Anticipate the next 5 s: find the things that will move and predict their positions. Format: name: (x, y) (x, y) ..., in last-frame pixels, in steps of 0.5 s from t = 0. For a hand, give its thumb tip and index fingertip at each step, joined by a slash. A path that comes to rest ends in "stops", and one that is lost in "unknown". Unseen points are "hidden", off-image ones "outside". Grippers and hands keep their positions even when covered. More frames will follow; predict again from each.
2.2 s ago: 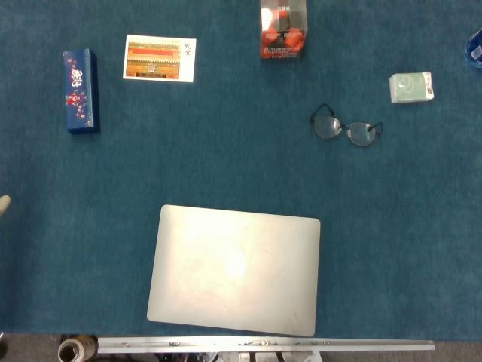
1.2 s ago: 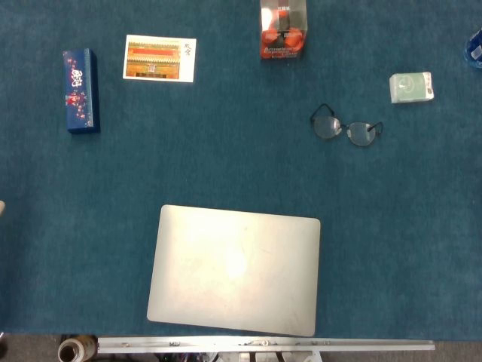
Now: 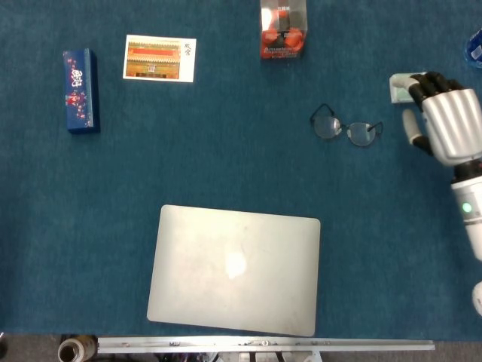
black-framed eyeglasses: (346, 127) (346, 127) (346, 129) (348, 130) (352, 127) (355, 127) (355, 127) (355, 127) (355, 127) (356, 127) (359, 128)
right robot hand: (407, 111)/(393, 82) (382, 110)/(367, 82) (372, 108)/(356, 81) (365, 107)/(350, 81) (360, 113)/(345, 88) (355, 120)/(340, 95) (362, 114)/(346, 89) (373, 107)/(359, 77) (365, 113)/(355, 76) (357, 117)/(348, 81) (356, 124)/(346, 89)

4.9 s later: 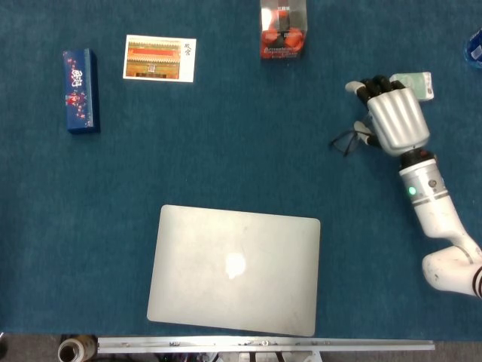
black-framed eyeglasses: (359, 127) (362, 131) (366, 133) (368, 134) stops
right robot hand: (356, 123)/(346, 87) (356, 129)/(345, 94) (359, 131)/(346, 97) (352, 119)/(340, 83) (368, 109)/(355, 70) (353, 130)/(336, 93) (350, 139)/(331, 103) (360, 136)/(340, 100) (368, 130)/(350, 95) (375, 125)/(357, 91) (377, 123)/(359, 90)

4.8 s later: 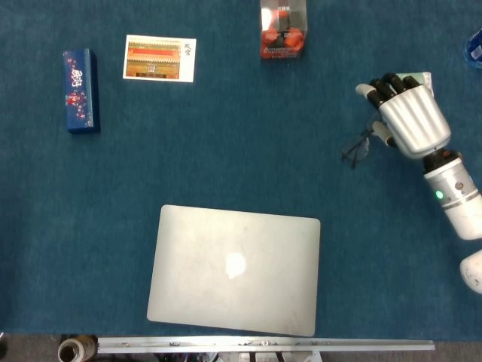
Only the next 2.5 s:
right robot hand: (375, 123)/(357, 90) (380, 123)/(362, 89) (382, 123)/(366, 90) (381, 121)/(365, 88) (381, 124)/(364, 89) (442, 131)/(431, 93)

